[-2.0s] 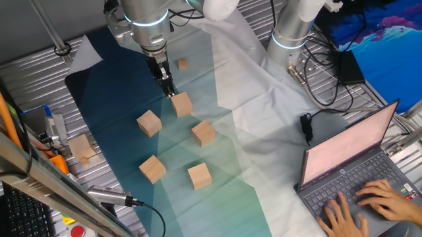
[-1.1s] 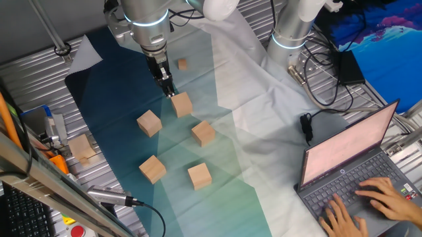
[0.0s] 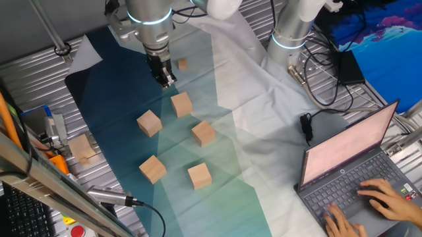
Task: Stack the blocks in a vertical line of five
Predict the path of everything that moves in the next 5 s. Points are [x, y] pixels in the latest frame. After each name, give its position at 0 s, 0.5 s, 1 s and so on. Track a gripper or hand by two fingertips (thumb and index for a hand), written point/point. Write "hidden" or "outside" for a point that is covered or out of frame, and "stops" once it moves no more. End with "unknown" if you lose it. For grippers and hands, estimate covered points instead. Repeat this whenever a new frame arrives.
hand on the right: [370, 201]/[358, 192] [384, 225]/[373, 218] [386, 224]/[375, 218] [387, 223]/[378, 220] [382, 218]/[373, 213] [385, 218]/[371, 209] [385, 220]/[371, 210] [386, 226]/[374, 221] [387, 225]/[374, 220] [389, 224]/[373, 215] [390, 224]/[374, 214]
gripper: [165, 88]/[163, 86] [166, 86]/[166, 86] [161, 88]/[161, 88] [147, 96]/[147, 96] [137, 104]/[136, 103] [139, 115]/[133, 109] [148, 126]/[135, 111] [155, 128]/[137, 109] [155, 128]/[141, 114] stops

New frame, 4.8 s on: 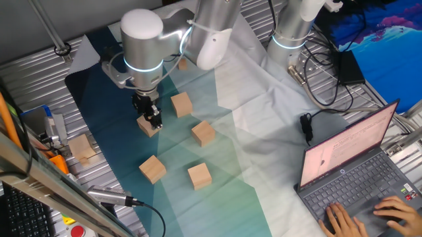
wooden cube: [149, 123] [148, 123] [146, 120] [145, 112] [147, 103] [155, 96] [164, 93] [169, 92] stops
hand on the right: [389, 224]/[374, 213] [390, 224]/[375, 217] [390, 230]/[376, 221] [390, 231]/[377, 222] [389, 231]/[376, 222] [383, 227]/[370, 218] [382, 229]/[368, 218] [380, 230]/[364, 219] [379, 229]/[363, 218] [380, 228]/[367, 215] [383, 226]/[370, 218]
gripper: [154, 127]/[140, 113] [153, 127]/[142, 114] [150, 124]/[141, 113] [146, 119]/[137, 108] [148, 107]/[141, 95] [162, 96]/[156, 83] [170, 95]/[164, 83] stops

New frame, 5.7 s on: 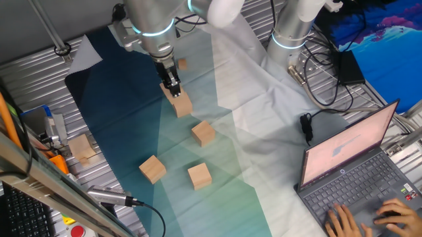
wooden cube: [171, 91] [175, 90] [179, 89] [180, 91] [179, 94] stops
gripper: [175, 95]/[168, 83] [178, 93]/[172, 81] [182, 92]/[176, 80] [181, 97]/[176, 85] stops

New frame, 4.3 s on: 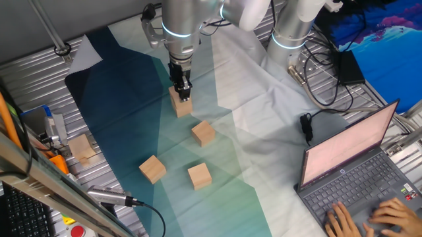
gripper: [182, 100]/[177, 88] [183, 99]/[177, 88] [183, 100]/[177, 88] [182, 100]/[176, 88] [181, 95]/[172, 82] [173, 94]/[162, 78] [162, 105]/[152, 88] [162, 116]/[157, 106] [159, 126]/[156, 118] [158, 127]/[158, 127] [162, 132]/[162, 132]

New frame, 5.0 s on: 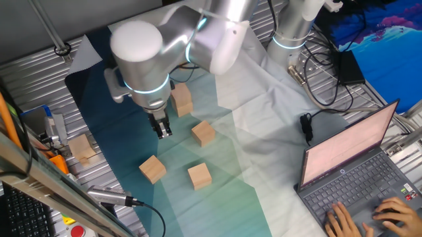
hand on the right: [384, 224]/[373, 217] [384, 224]/[373, 215] [392, 210]/[382, 199] [386, 204]/[377, 191] [384, 207]/[375, 191] [385, 211]/[377, 194] [385, 221]/[372, 206] [385, 228]/[371, 216] [387, 228]/[374, 218] stops
gripper: [162, 132]/[162, 132] [165, 132]/[165, 132] [168, 131]/[168, 131] [173, 129]/[173, 129] [174, 129]/[174, 129] [174, 130]/[174, 130] [174, 130]/[174, 130] [184, 128]/[184, 128] [194, 129]/[191, 125] [201, 136]/[192, 123] [206, 141]/[191, 121]

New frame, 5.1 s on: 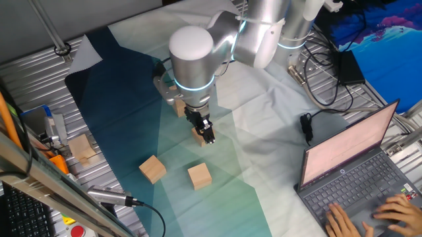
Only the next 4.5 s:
wooden cube: [203, 133] [203, 133] [203, 133] [201, 131] [195, 123] [191, 117] [189, 96] [186, 85] [184, 84] [183, 85]
gripper: [207, 141]/[192, 121] [207, 142]/[195, 126] [206, 142]/[196, 126] [204, 139]/[196, 127] [199, 137]/[191, 125] [192, 121]/[183, 108] [190, 98]/[180, 86] [188, 90]/[179, 79] [185, 90]/[176, 78] [184, 90]/[175, 79]

